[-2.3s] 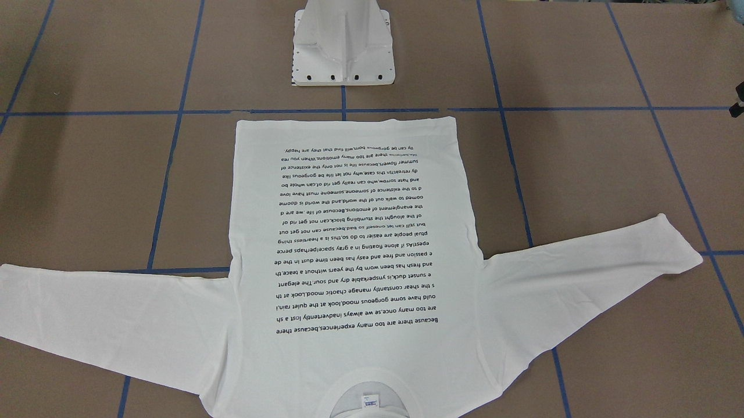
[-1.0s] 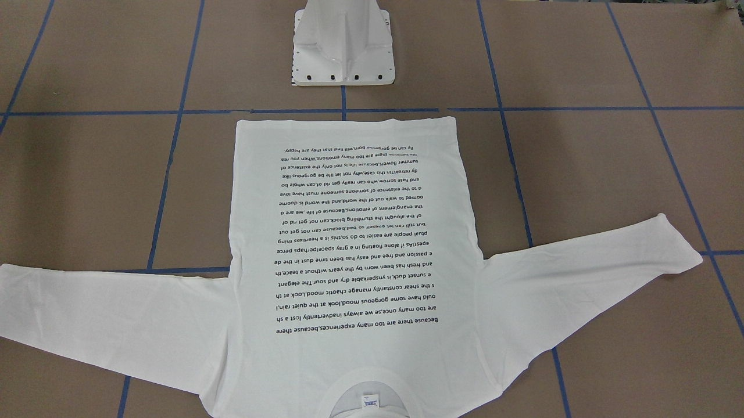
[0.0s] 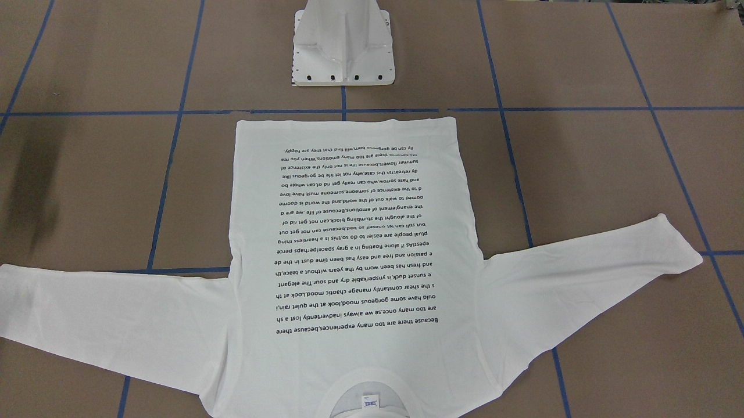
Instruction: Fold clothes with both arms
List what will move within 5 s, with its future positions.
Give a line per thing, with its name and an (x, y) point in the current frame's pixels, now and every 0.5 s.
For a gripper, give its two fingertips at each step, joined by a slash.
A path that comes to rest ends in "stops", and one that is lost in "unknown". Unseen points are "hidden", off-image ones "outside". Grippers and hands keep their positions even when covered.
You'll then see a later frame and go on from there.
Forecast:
white long-sleeve shirt with text: (346, 290) (346, 290) (346, 290) (346, 290) (346, 290) (348, 290) (363, 288) (374, 285) (381, 283) stops
robot's right gripper: outside (11, 270)/outside (19, 269)/outside (16, 273)/(2, 276) (3, 279)/(2, 279) (17, 293)/(16, 293) (144, 302)/(143, 302) (334, 262)/(333, 262) (446, 236)/(442, 236) (468, 226)/(437, 227) (431, 252)/(379, 246)

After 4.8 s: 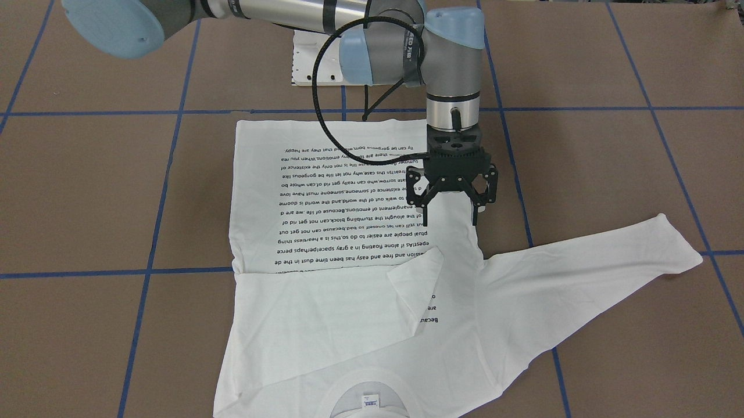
robot's left gripper: outside outside/(700, 149) (723, 210)/(672, 198) (703, 230)/(661, 221) (694, 229)/(657, 221) (679, 227)/(651, 220) (670, 227)/(654, 223) (660, 223)/(659, 223) (648, 220)/(647, 219) (621, 235)/(620, 235) (538, 248)/(538, 248)
robot's right gripper: (464, 230)/(415, 229) (383, 270)/(328, 265) (231, 275)/(170, 278) (95, 258)/(26, 269) (77, 251)/(6, 264) (75, 245)/(4, 258) stops

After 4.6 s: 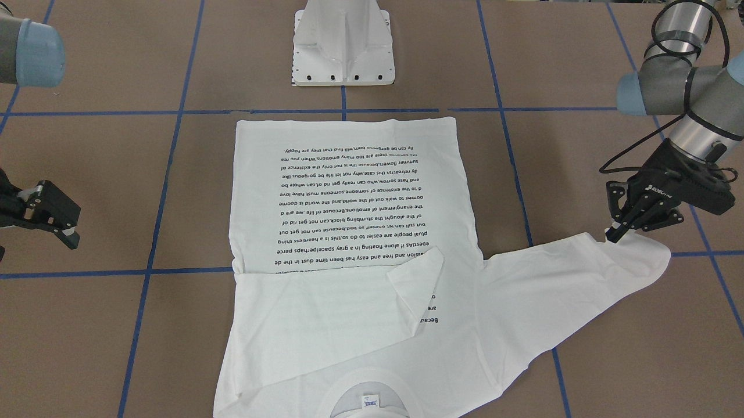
white long-sleeve shirt with text: (380, 283) (372, 283) (364, 282) (361, 281) stops
robot's left gripper: (609, 240)/(609, 240) (501, 249)/(500, 249) (372, 253)/(371, 253) (305, 232)/(304, 232) (284, 213)/(266, 207) (343, 230)/(299, 212) (466, 233)/(419, 208) (569, 240)/(517, 209) (575, 235)/(523, 205) stops
robot's right gripper: (74, 244)/(4, 257) (74, 244)/(5, 257) (74, 246)/(4, 258) (74, 247)/(5, 259) (82, 247)/(14, 259) (138, 244)/(75, 252) (239, 253)/(183, 253) (325, 259)/(276, 251) (345, 261)/(302, 249) (334, 264)/(293, 253) (300, 265)/(258, 260)

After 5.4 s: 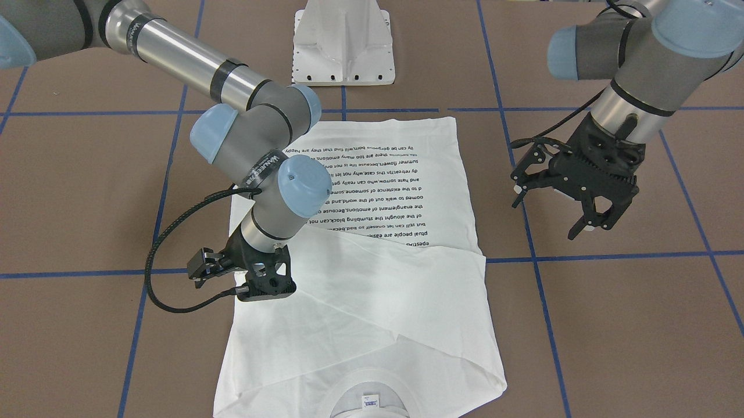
robot's left gripper: (568, 234)/(516, 204) (549, 222)/(499, 195) (507, 163)/(462, 144) (473, 124)/(432, 111) (461, 114)/(424, 109) (461, 120)/(427, 118) (461, 124)/(431, 123) (460, 126)/(434, 126) (458, 128)/(435, 128) (445, 126)/(443, 126) (436, 119)/(435, 119)
robot's right gripper: (246, 280)/(201, 283) (245, 267)/(191, 272) (225, 170)/(173, 172) (231, 131)/(187, 133) (238, 118)/(197, 118) stops

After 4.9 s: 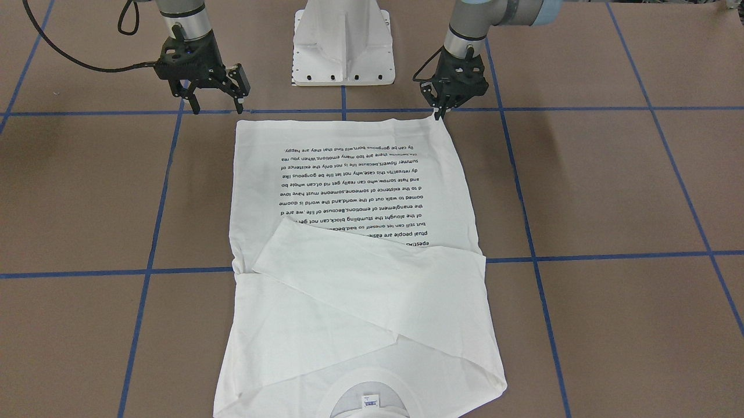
white long-sleeve shirt with text: (358, 280) (358, 280) (358, 280) (358, 280) (358, 280) (358, 280) (358, 280) (358, 280) (350, 237) (344, 206) (347, 214)
robot's left gripper: (439, 120)/(437, 120) (429, 116)/(428, 116) (428, 113)/(427, 112) (430, 113)/(428, 113) (430, 113)/(429, 113) (431, 113)/(430, 113) (432, 113)/(431, 112) (431, 112)/(430, 111) (428, 61)/(427, 61) (432, 12)/(431, 11) (465, 77)/(463, 77)
robot's right gripper: (240, 114)/(200, 114) (238, 115)/(202, 117) (249, 126)/(222, 127) (255, 126)/(230, 128) (251, 126)/(231, 127) (251, 125)/(234, 125) (247, 128)/(240, 128) (243, 128)/(242, 128) (221, 75)/(220, 75) (199, 32)/(197, 32) (193, 77)/(192, 77)

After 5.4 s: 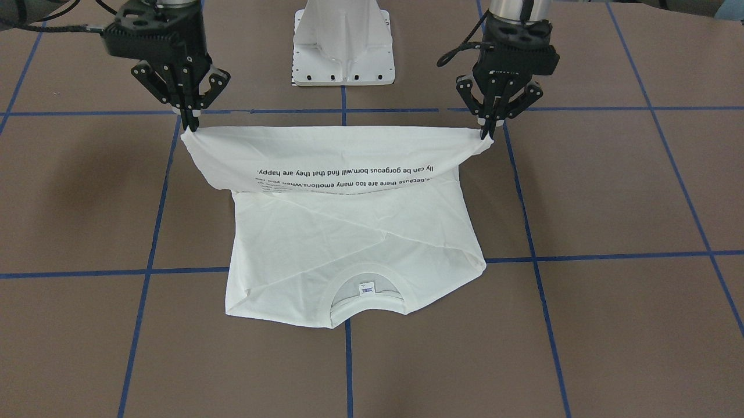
white long-sleeve shirt with text: (350, 221) (352, 239) (352, 241) (352, 241) (352, 242) (352, 242) (352, 242) (352, 242) (355, 242) (380, 250) (401, 255)
robot's left gripper: (486, 146)/(485, 145) (478, 207)/(476, 207) (476, 246)/(475, 246) (479, 261)/(475, 260) (488, 239)/(453, 232) (476, 185)/(437, 176) (460, 168)/(423, 161) (458, 171)/(426, 165) (443, 171)/(440, 171) (462, 181)/(462, 181) (535, 250)/(535, 250)
robot's right gripper: (195, 137)/(193, 137) (218, 220)/(217, 219) (231, 256)/(229, 256) (232, 267)/(229, 267) (250, 262)/(205, 260) (248, 256)/(197, 255) stops

